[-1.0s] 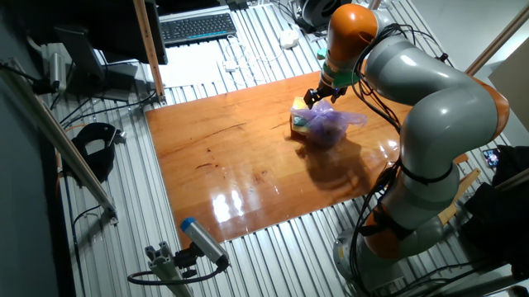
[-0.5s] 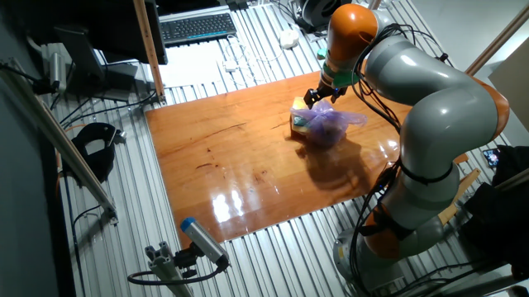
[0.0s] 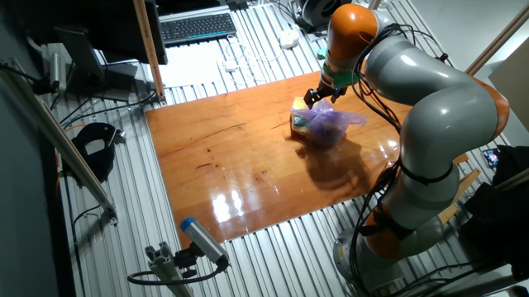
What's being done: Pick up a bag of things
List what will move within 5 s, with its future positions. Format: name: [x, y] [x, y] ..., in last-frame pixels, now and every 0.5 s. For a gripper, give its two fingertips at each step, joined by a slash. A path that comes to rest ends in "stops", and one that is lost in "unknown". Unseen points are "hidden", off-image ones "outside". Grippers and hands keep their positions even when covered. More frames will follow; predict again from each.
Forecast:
black robot gripper: [311, 108]/[333, 102] [314, 108]/[329, 104] [318, 107]/[325, 106] [320, 107]/[322, 107] [320, 108]/[322, 107] [319, 108]/[322, 108] [317, 109]/[323, 107] [312, 113]/[326, 109] [306, 116]/[322, 113] [306, 118]/[316, 116] [307, 119]/[311, 118]

